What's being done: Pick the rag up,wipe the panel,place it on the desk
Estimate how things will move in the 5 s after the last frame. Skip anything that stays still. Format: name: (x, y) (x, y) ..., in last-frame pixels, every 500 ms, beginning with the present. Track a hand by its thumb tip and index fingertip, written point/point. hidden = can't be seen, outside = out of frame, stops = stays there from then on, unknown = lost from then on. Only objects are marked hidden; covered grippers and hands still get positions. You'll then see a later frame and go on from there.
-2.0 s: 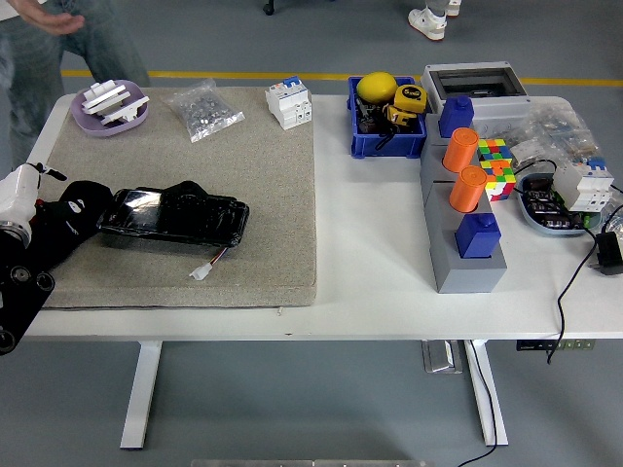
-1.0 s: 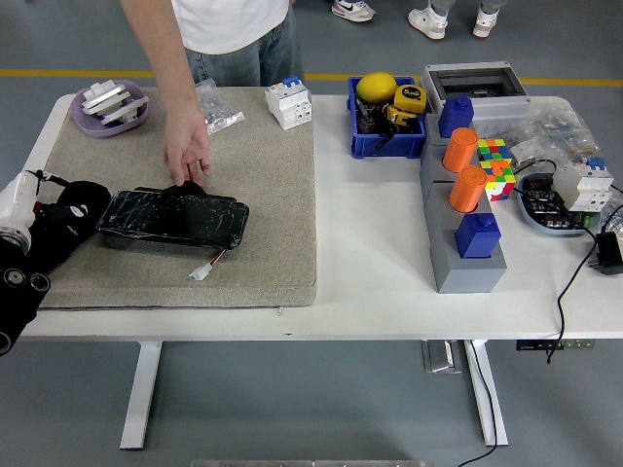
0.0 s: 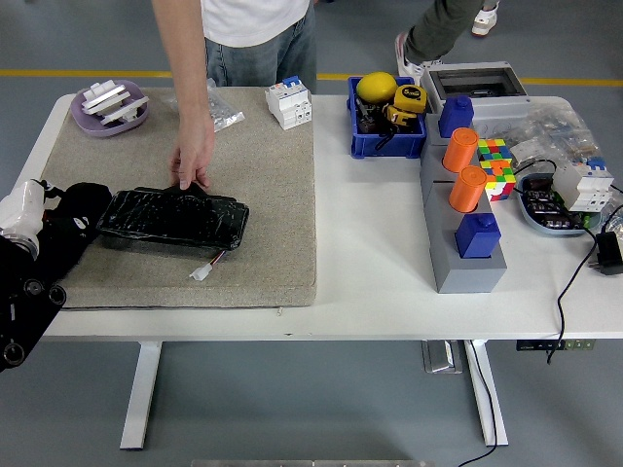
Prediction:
black rag with red patch: (64, 228) (62, 229) (56, 221) (47, 200) (75, 198) (115, 212) (175, 227) (209, 232) (216, 232) (167, 222) (120, 215)
white and black robot hand: (87, 221)/(70, 197) (81, 222)/(64, 203) (70, 212)/(55, 195) (56, 189)/(43, 171) (84, 188)/(74, 168) (122, 201)/(114, 182) (184, 218)/(180, 196) (219, 225)/(218, 201) (226, 226)/(225, 203) (178, 214)/(172, 194) (129, 206)/(123, 188)

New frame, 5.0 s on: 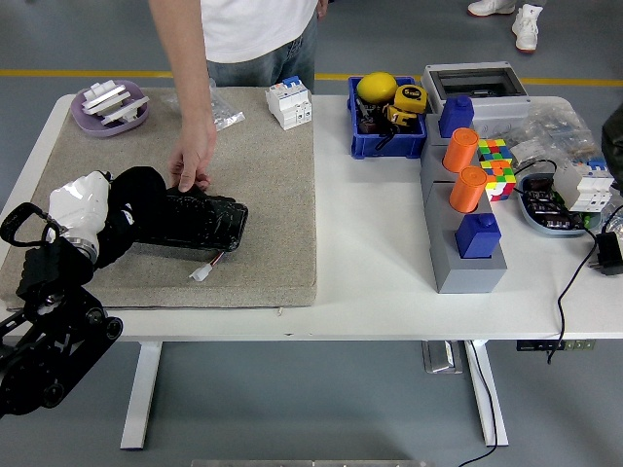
black rag with red patch: (120, 215) (98, 211) (108, 211) (151, 217) (198, 227) (212, 229) (176, 223) (128, 217) (95, 214) (105, 215) (165, 224)
white and black robot hand: (129, 206)/(123, 188) (106, 201)/(100, 182) (116, 202)/(110, 181) (159, 209)/(156, 186) (207, 220)/(206, 196) (222, 225)/(221, 200) (185, 217)/(182, 195) (139, 210)/(133, 190) (103, 206)/(97, 187) (114, 205)/(108, 185) (173, 215)/(170, 193)

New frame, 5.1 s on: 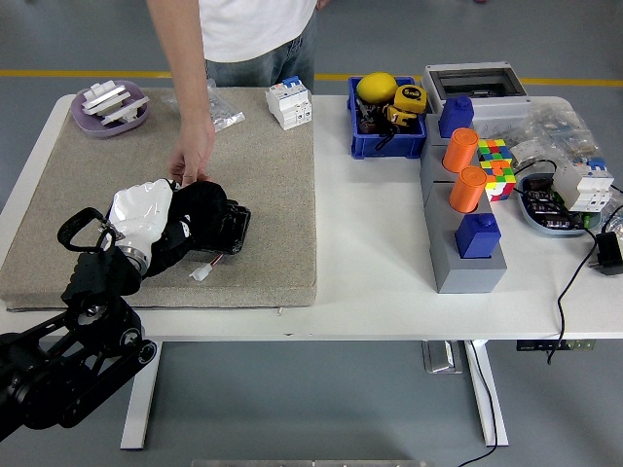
black rag with red patch: (179, 226) (220, 232) (213, 231) (160, 220) (99, 219) (64, 220) (63, 219) (71, 221) stops
white and black robot hand: (187, 218)/(185, 196) (231, 227)/(230, 202) (224, 227)/(223, 202) (167, 213)/(164, 193) (108, 212)/(102, 193) (73, 211)/(65, 190) (73, 208)/(63, 184) (83, 213)/(67, 182) (83, 205)/(53, 166) (79, 173)/(40, 130) (79, 170)/(37, 129)
human hand on the left: (186, 192)/(203, 190) (187, 192)/(204, 189) (186, 192)/(203, 189) (184, 193)/(203, 191) (182, 191)/(201, 190) (191, 145)/(206, 150) (180, 55)/(186, 75) (98, 66)/(89, 79) outside outside outside
human hand on the right: (317, 5)/(319, 10) (316, 6)/(318, 10) (315, 4)/(317, 8) (314, 4)/(316, 8) (313, 4)/(315, 7) (312, 15)/(316, 17) (311, 38)/(320, 36) outside outside outside outside

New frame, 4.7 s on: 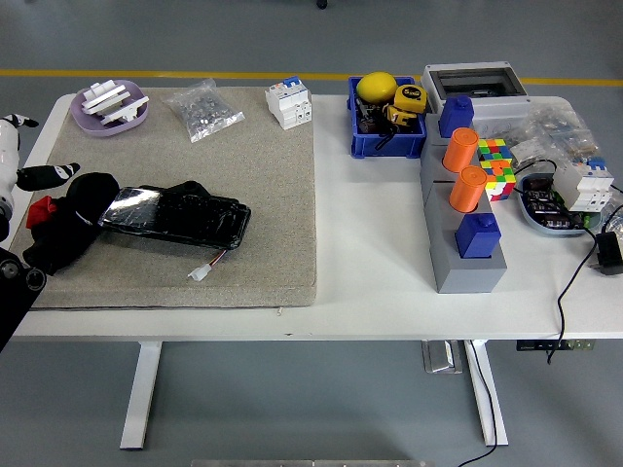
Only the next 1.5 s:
white and black robot hand: (79, 166)/(38, 125) (80, 172)/(36, 131) (75, 188)/(36, 149) (76, 212)/(45, 177)

